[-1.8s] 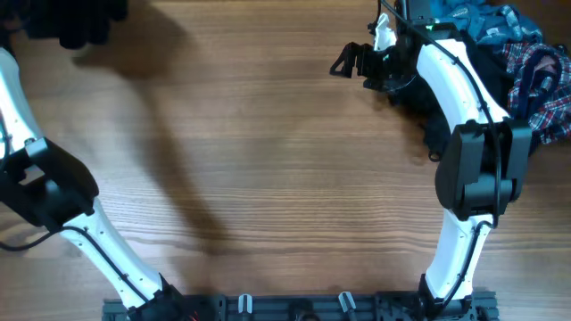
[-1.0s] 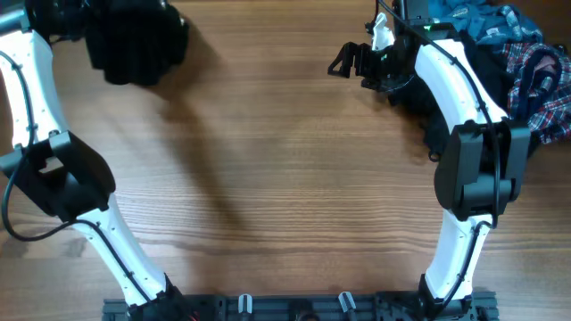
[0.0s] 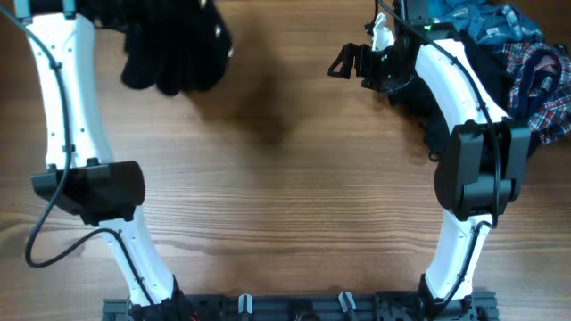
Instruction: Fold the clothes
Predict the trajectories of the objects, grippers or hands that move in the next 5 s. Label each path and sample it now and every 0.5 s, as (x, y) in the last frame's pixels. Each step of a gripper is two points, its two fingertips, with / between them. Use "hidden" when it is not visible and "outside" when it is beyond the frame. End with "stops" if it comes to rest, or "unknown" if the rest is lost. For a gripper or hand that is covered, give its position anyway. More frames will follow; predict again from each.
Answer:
black buttoned garment: (177, 45) (150, 44) (145, 42) (151, 36) (213, 21) (128, 46) (149, 41) (204, 25) (220, 20) (168, 37) (148, 44)
robot's left gripper: (157, 2)/(160, 2) (141, 10)/(144, 9) (121, 10)/(124, 9) outside outside (109, 36)/(111, 34) (122, 28)/(125, 27) outside outside outside (123, 23)/(124, 21)

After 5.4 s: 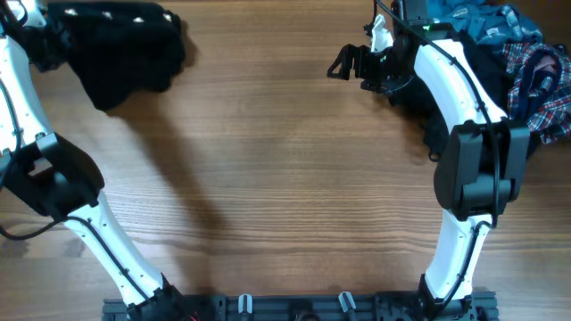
black buttoned garment: (121, 50) (105, 57) (100, 61) (100, 62) (100, 62) (100, 62) (100, 62) (100, 63) (101, 64) stops
robot's left gripper: (83, 43)/(85, 41) (25, 70)/(61, 49) (35, 25)/(45, 19) (100, 9)/(100, 9) (85, 31)/(85, 31) (103, 78)/(103, 78) (100, 74)/(100, 74) (64, 5)/outside (80, 48)/(102, 39) (81, 97)/(100, 87) (87, 100)/(103, 90)
robot's right gripper: (330, 74)/(361, 85) (330, 74)/(361, 85) (330, 74)/(361, 85) (330, 77)/(361, 88) (330, 77)/(361, 88) (330, 75)/(361, 87) (322, 74)/(352, 82) (303, 76)/(331, 79) (304, 81)/(332, 85) stops

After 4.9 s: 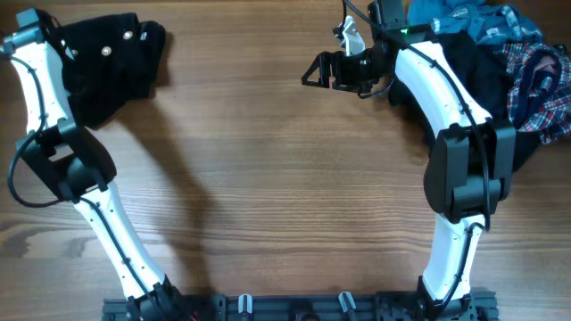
robot's left gripper: (86, 100)/(103, 90) (89, 101)/(106, 91) (106, 79)/(129, 68) (97, 61)/(124, 51) (167, 68)/(167, 68) (167, 57)/(167, 57) (165, 41)/(165, 41) (172, 55)/(179, 54) (172, 23)/(191, 22) (160, 38)/(177, 42) (146, 39)/(163, 44)
robot's right gripper: (304, 81)/(332, 85) (303, 76)/(331, 80) (301, 66)/(329, 68) (302, 65)/(330, 67) (323, 61)/(350, 67) (324, 65)/(351, 73) (324, 66)/(351, 76) (323, 64)/(350, 74) (323, 61)/(350, 72) stops

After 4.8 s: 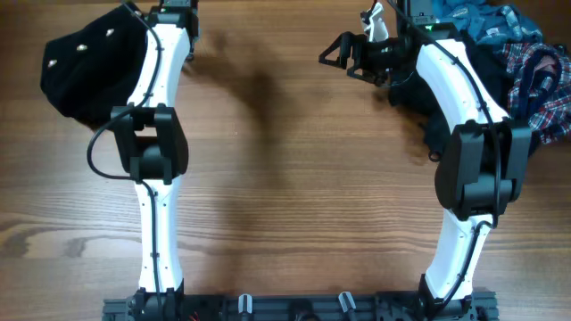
black buttoned garment: (106, 66) (106, 66) (107, 67) (109, 68) (109, 68) (107, 68) (114, 76) (118, 80) stops
robot's left gripper: (151, 37)/(168, 42) (146, 44)/(162, 49) (145, 50)/(159, 55) (144, 65)/(160, 67) (147, 55)/(162, 54) (138, 66)/(139, 66) (133, 51)/(133, 51) (132, 74)/(132, 74) (112, 83)/(156, 71) (127, 47)/(147, 39) (121, 105)/(147, 95)
robot's right gripper: (321, 59)/(347, 72) (321, 55)/(347, 67) (321, 54)/(347, 66) (321, 52)/(347, 63) (321, 52)/(347, 63) (321, 52)/(347, 63) (321, 52)/(347, 63) (321, 53)/(347, 63) (321, 52)/(346, 61) (300, 50)/(326, 52) (338, 34)/(363, 41)

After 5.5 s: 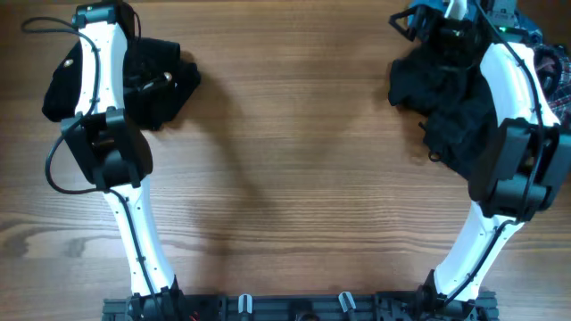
robot's left gripper: (126, 111)/(160, 95) (128, 112)/(165, 95) (132, 115)/(167, 96) (113, 81)/(153, 60) (92, 61)/(136, 37) (97, 59)/(141, 35) (108, 39)/(154, 25) (130, 28)/(173, 25) (143, 30)/(177, 30) (212, 67)/(214, 67) (204, 78)/(206, 78)
robot's right gripper: (391, 21)/(415, 33) (389, 24)/(413, 36) (389, 24)/(413, 37) (389, 24)/(413, 36) (402, 20)/(430, 37) (414, 20)/(444, 39) stops

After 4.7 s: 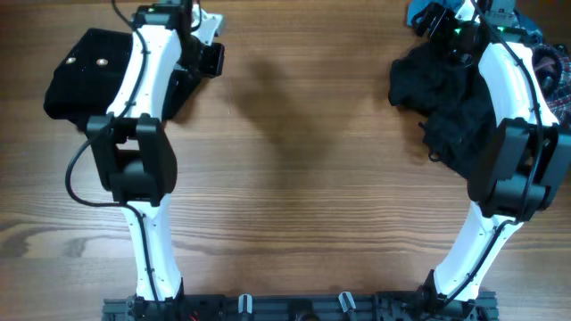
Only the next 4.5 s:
black buttoned garment: (120, 82) (120, 82) (120, 82) (114, 80) (107, 79) (104, 78) stops
robot's left gripper: (218, 70)/(220, 70) (195, 85)/(199, 85) (189, 78)/(194, 79) (176, 74)/(182, 75) (148, 50)/(153, 50) (152, 49)/(156, 49) (191, 59)/(195, 59) (139, 65)/(143, 65) (114, 78)/(115, 78) (135, 77)/(135, 77)

